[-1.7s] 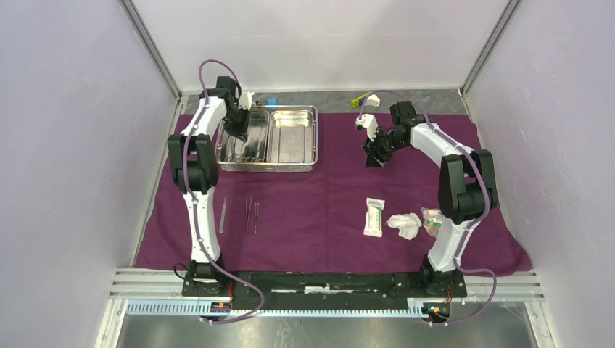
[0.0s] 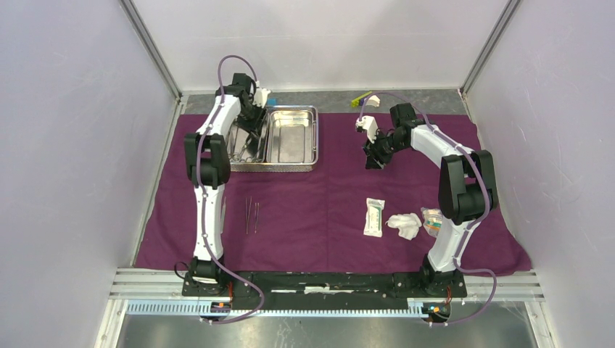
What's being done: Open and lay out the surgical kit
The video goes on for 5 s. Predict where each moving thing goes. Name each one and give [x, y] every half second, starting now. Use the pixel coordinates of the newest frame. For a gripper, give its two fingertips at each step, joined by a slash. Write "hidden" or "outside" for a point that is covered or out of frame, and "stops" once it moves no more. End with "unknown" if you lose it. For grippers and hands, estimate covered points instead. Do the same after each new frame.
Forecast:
slim steel tweezers: [258, 147] [258, 146] [258, 145] [270, 143] [288, 142] [305, 141] [312, 138] [314, 138] [315, 138] stops
robot's left gripper: [251, 132]/[260, 136] [253, 133]/[255, 134] [257, 129]/[257, 129] [255, 107]/[255, 107] [278, 110]/[278, 110] [312, 125]/[312, 125] [316, 119]/[316, 119] [317, 118]/[317, 118] [318, 120]/[318, 120] [316, 122]/[319, 124] [316, 129]/[320, 132]
robot's right gripper: [366, 167]/[369, 160] [366, 167]/[369, 160] [365, 167]/[369, 160] [356, 163]/[359, 156] [337, 134]/[341, 126] [322, 147]/[323, 140] [317, 146]/[318, 140] [314, 148]/[315, 144] stops

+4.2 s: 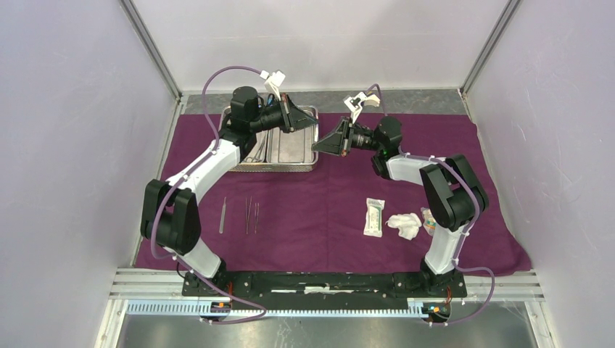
slim steel tweezers: [315, 138] [314, 142] [314, 143] [314, 143] [314, 143] [314, 143] [314, 143] [314, 144] [314, 145] [301, 149] [282, 185]
robot's left gripper: [318, 120]/[318, 120] [315, 126]/[320, 129] [317, 129]/[320, 131] [318, 129]/[320, 131] [320, 131]/[321, 133] [320, 132]/[322, 134] [320, 132]/[322, 133] [320, 132]/[321, 132] [319, 134]/[319, 134] [306, 136]/[307, 136] [286, 191]/[286, 191]
robot's right gripper: [312, 147]/[312, 147] [311, 146]/[311, 146] [312, 145]/[312, 145] [312, 145]/[312, 145] [312, 145]/[312, 145] [312, 146]/[312, 146] [312, 147]/[312, 147] [312, 147]/[312, 147] [312, 150]/[312, 148] [320, 154]/[322, 148] [345, 151]/[350, 144]

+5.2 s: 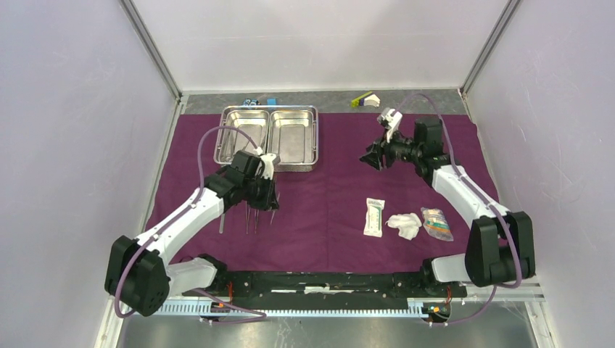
slim steel tweezers: [275, 209] [270, 212] [265, 216] stops
robot's left gripper: [277, 206]/[278, 206] [269, 215]/[269, 215] [265, 215]/[265, 215] [264, 215]/[264, 215] [264, 216]/[264, 216] [264, 216]/[264, 216] [263, 217]/[265, 217] [263, 217]/[266, 217] [262, 217]/[267, 216] [262, 212]/[269, 211] [247, 158]/[266, 156]
robot's right gripper: [360, 158]/[366, 149] [377, 169]/[384, 160] [380, 173]/[388, 164] [381, 173]/[388, 164] [383, 173]/[391, 164] stops

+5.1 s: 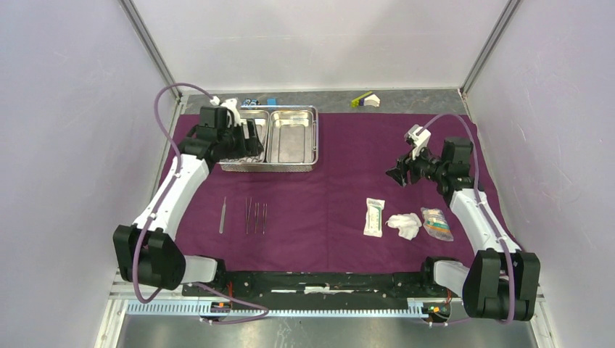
robot's left gripper: [241, 151]/[263, 149] [231, 126]/[256, 129] [236, 127]/[255, 133] [237, 144]/[250, 151] [240, 148]/[245, 151] [243, 148]/[243, 148] [242, 140]/[243, 140] [235, 145]/[247, 152] [235, 148]/[246, 155] [241, 143]/[251, 151] [249, 144]/[253, 148]
robot's right gripper: [386, 171]/[396, 160] [388, 160]/[403, 144] [392, 161]/[411, 145] [392, 165]/[411, 149] [393, 166]/[411, 150] [392, 166]/[409, 150] [391, 167]/[408, 151] [391, 168]/[407, 152] [390, 170]/[406, 154] stops

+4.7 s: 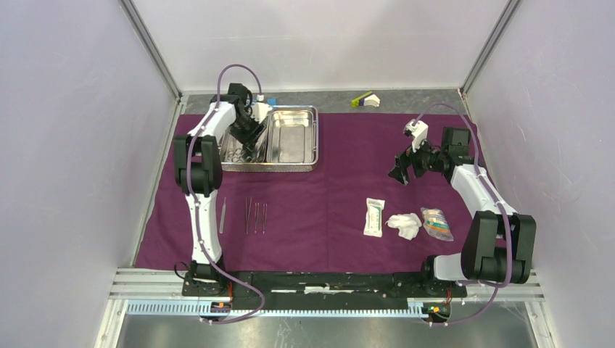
robot's left gripper: [245, 143]/[253, 150] [251, 145]/[253, 147] [256, 143]/[257, 143] [262, 137]/[262, 137] [262, 130]/[266, 133] [260, 133]/[264, 138] [262, 135]/[262, 135] [259, 135]/[259, 135] [255, 131]/[255, 131] [255, 126]/[255, 126] [254, 127]/[261, 133]

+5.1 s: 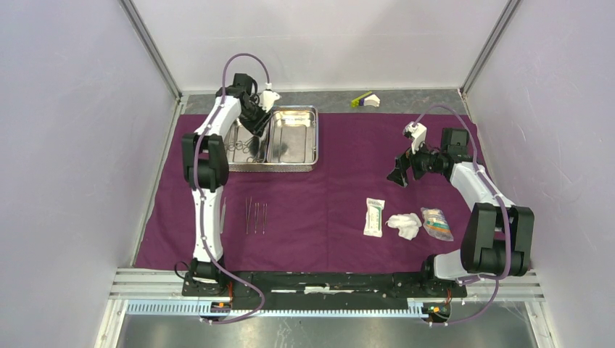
robot's left gripper: [255, 129]/[262, 135] [258, 131]/[261, 134] [263, 134]/[263, 134] [262, 135]/[262, 135] [260, 134]/[260, 134] [257, 126]/[257, 126] [258, 127]/[258, 127] [269, 129]/[269, 129] [267, 127]/[269, 132] [251, 123]/[258, 133] [258, 126]/[265, 135]

